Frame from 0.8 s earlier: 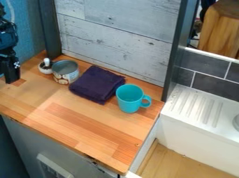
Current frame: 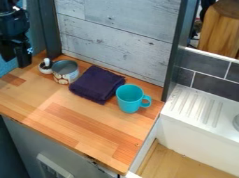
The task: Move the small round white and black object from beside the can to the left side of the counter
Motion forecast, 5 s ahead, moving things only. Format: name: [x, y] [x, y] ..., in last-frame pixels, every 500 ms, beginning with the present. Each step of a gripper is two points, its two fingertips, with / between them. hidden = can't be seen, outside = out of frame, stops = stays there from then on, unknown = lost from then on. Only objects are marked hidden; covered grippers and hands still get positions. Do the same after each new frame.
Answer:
small round white and black object: [46, 67] [46, 67] [46, 67] [45, 67] [44, 66] [44, 66] [31, 67] [16, 69] [1, 70] [1, 78] [1, 86]
black robot gripper: [25, 67]/[7, 61] [37, 65]/[20, 59] [44, 67]/[26, 59] [44, 67]/[30, 61] [44, 67]/[34, 62] [44, 68]/[38, 64] outside outside outside outside [2, 89]/[0, 86]

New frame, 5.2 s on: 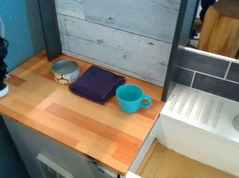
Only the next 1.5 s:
black robot gripper: [2, 89]/[0, 86] [15, 80]/[8, 76] [28, 71]/[16, 66] [39, 64]/[23, 57]

